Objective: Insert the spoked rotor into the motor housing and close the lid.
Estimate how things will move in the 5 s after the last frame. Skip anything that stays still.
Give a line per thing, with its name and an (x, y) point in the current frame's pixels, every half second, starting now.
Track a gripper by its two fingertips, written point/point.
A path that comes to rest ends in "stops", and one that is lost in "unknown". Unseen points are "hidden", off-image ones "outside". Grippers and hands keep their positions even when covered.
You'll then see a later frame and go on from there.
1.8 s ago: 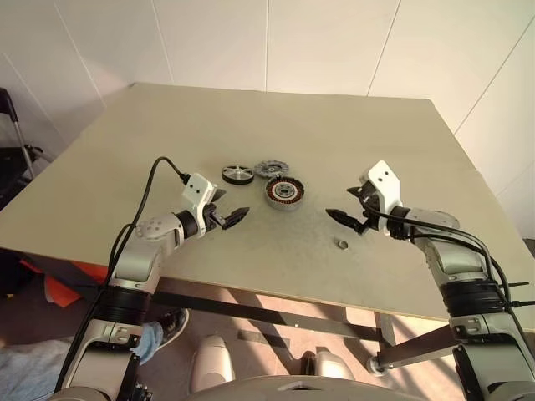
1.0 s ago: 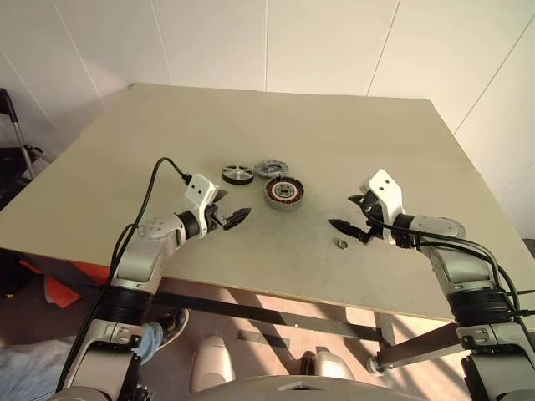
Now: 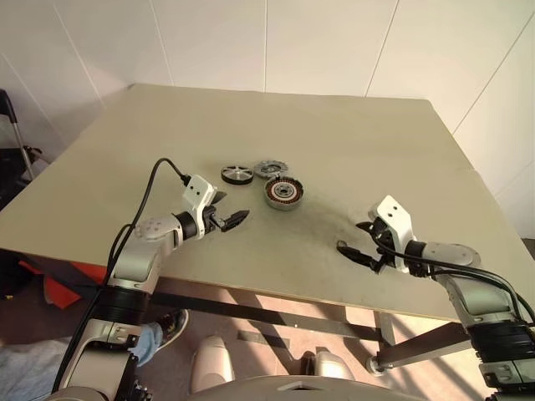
small metal ring: (342, 244) (345, 240) (346, 239) (345, 239) (345, 239) (347, 239) (325, 250) (324, 254) (323, 259) stops
left gripper: (249, 211)/(227, 194) (248, 211)/(227, 194) (248, 211)/(226, 194) (247, 211)/(226, 194) (247, 211)/(226, 194) (247, 211)/(225, 194) (246, 212)/(223, 195) (244, 212)/(222, 196) (243, 213)/(221, 196) (245, 210)/(223, 194) (238, 214)/(216, 198)
right gripper: (337, 247)/(355, 225) (341, 243)/(350, 232) (341, 239)/(346, 233) (338, 237)/(343, 231) (337, 242)/(347, 231) (342, 241)/(346, 235) (321, 252)/(324, 246) (320, 235)/(325, 223) (319, 218)/(326, 200) (315, 200)/(322, 178) (287, 216)/(292, 194)

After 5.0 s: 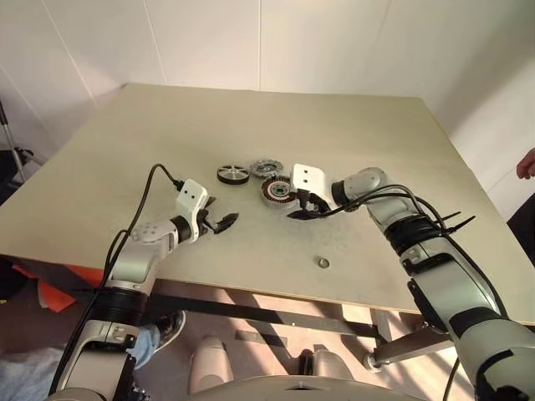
small metal ring: (322, 262) (322, 262) (322, 262) (324, 263) (326, 264) (326, 264) (326, 264) (326, 264) (320, 243) (314, 222) (306, 211)
motor housing with copper coils: (278, 193) (278, 193) (288, 189) (306, 196) (324, 204) (303, 217) (303, 217) (303, 217) (301, 217) stops
round silver housing lid: (265, 169) (265, 169) (293, 165) (311, 174) (329, 182) (316, 189) (308, 187) (307, 187) (305, 187) stops
left gripper: (238, 214)/(216, 198) (234, 209)/(211, 195) (231, 206)/(206, 191) (232, 207)/(208, 193) (234, 208)/(210, 194) (231, 208)/(207, 194) (232, 208)/(208, 194) stops
right gripper: (287, 216)/(292, 194) (286, 212)/(288, 194) (288, 206)/(290, 195) (304, 216)/(307, 204) (320, 226)/(324, 213) (307, 236)/(309, 224) (318, 257)/(321, 231) (322, 270)/(326, 245) (317, 248)/(320, 229) (312, 227)/(314, 214) (303, 215)/(307, 206)

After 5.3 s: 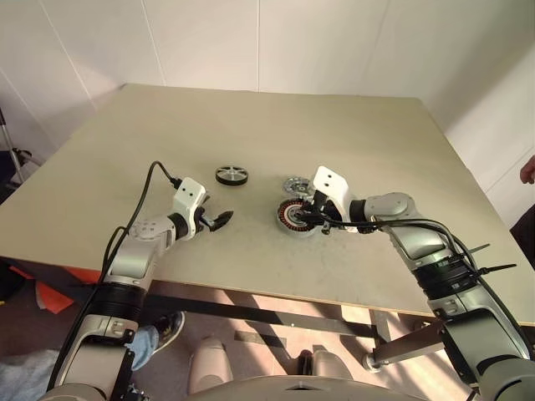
spoked rotor: (232, 175) (232, 175) (232, 175) (232, 175) (232, 175) (229, 177) (230, 176) (231, 175) (235, 170) (253, 169) (276, 173)
left gripper: (233, 211)/(210, 196) (233, 211)/(209, 196) (233, 211)/(209, 196) (233, 211)/(209, 196) (233, 212)/(209, 197) (233, 212)/(209, 197) (229, 196)/(205, 191) (226, 175)/(205, 182) (234, 150)/(228, 165) (254, 160)/(250, 168) (276, 171)/(273, 176)
right gripper: (296, 216)/(301, 208) (296, 218)/(303, 202) (294, 217)/(305, 194) (292, 214)/(304, 190) (298, 204)/(300, 200) (286, 215)/(288, 211) (293, 203)/(296, 198) (302, 190)/(304, 186) (305, 189)/(308, 185) (325, 183)/(328, 180) (353, 181)/(356, 178)

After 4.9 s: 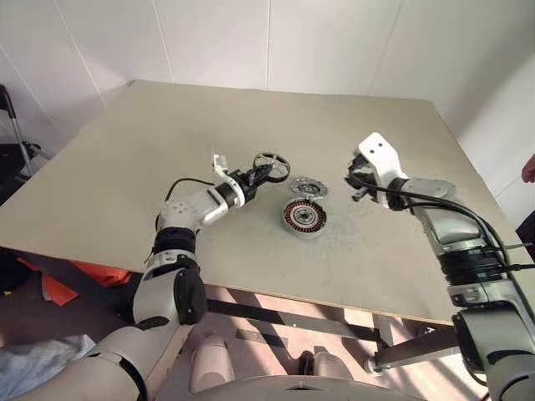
spoked rotor: (272, 167) (292, 195) (311, 214) (317, 217) (317, 217) (314, 217) (310, 214) stops
left gripper: (273, 165)/(269, 170) (292, 194)/(289, 199) (309, 208)/(306, 215) (301, 197)/(298, 206) (274, 185)/(269, 194) (253, 178)/(249, 186) (248, 182)/(243, 189) (249, 183)/(245, 189) (251, 186)/(247, 191) stops
right gripper: (344, 179)/(348, 175) (378, 189)/(381, 186) (375, 191)/(377, 187) (368, 192)/(370, 187) (343, 205)/(346, 200) (311, 207)/(314, 202) (290, 199)/(293, 195) (277, 197)/(283, 192) (285, 207)/(296, 193) (292, 217)/(310, 194) (293, 218)/(312, 194)

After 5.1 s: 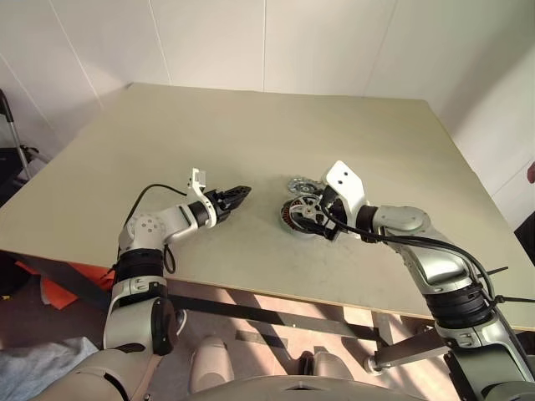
left gripper: (252, 188)/(248, 192) (252, 188)/(248, 192) (252, 188)/(248, 192) (251, 189)/(248, 192) (250, 190)/(247, 193) (250, 191)/(248, 194) (251, 193)/(248, 196) (251, 195)/(249, 198) (253, 197)/(251, 200) (249, 198)/(247, 202) (249, 199)/(247, 203)
right gripper: (293, 218)/(313, 194) (302, 215)/(314, 200) (303, 207)/(308, 201) (300, 204)/(305, 197) (299, 210)/(305, 201) (304, 211)/(313, 200) (322, 207)/(329, 195) (340, 202)/(345, 189) (322, 223)/(322, 204) (314, 234)/(315, 206) (312, 235)/(313, 206)

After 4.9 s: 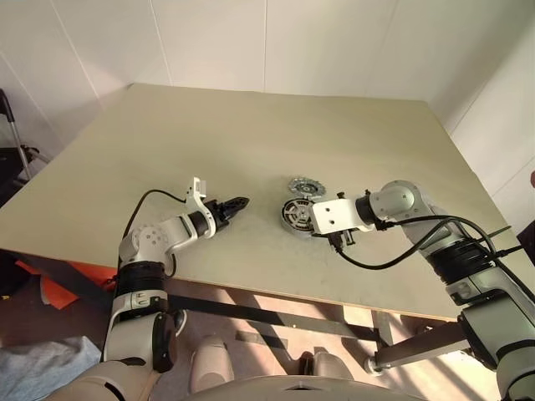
motor housing with copper coils: (303, 218) (302, 216) (302, 213) (303, 206) (278, 224) (271, 210) (271, 213) (269, 220) (270, 220) (269, 220) (264, 218)
round silver housing lid: (307, 187) (312, 184) (318, 180) hidden (318, 219) (313, 221) (312, 224) (311, 230) (313, 231) (311, 230) (303, 226)
spoked rotor: (303, 215) (303, 213) (303, 211) (304, 203) (278, 219) (272, 206) (271, 209) (269, 217) (270, 217) (269, 217) (263, 215)
left gripper: (249, 199)/(247, 203) (249, 200)/(247, 203) (248, 200)/(247, 204) (246, 203)/(244, 207) (233, 202)/(232, 206) (233, 206)/(231, 211) (236, 204)/(234, 209) (243, 201)/(241, 205) (257, 201)/(254, 204) (264, 201)/(261, 205) (260, 203)/(257, 207)
right gripper: (310, 236)/(312, 206) (312, 233)/(314, 206) (312, 230)/(314, 206) (308, 221)/(308, 206) (273, 229)/(278, 217) (255, 206)/(260, 200) (257, 199)/(260, 193) (273, 198)/(275, 195) (313, 219)/(315, 216) (331, 232)/(333, 229) (313, 229)/(315, 226)

